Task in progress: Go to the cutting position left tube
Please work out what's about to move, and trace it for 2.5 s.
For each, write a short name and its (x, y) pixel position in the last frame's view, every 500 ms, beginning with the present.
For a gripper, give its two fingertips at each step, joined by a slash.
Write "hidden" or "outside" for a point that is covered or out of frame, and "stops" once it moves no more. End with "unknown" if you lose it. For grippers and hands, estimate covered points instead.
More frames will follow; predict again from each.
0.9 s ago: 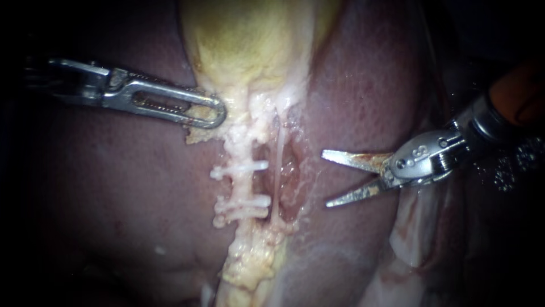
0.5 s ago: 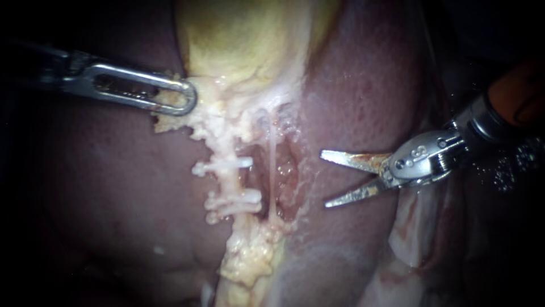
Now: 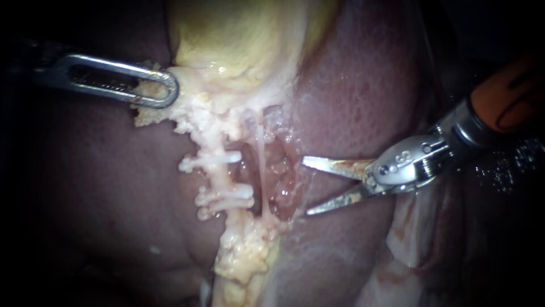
right gripper: (303, 160)/(306, 213) (259, 160)/(263, 210) (238, 163)/(238, 210) (231, 168)/(224, 214) (217, 173)/(203, 213) (201, 179)/(177, 214)

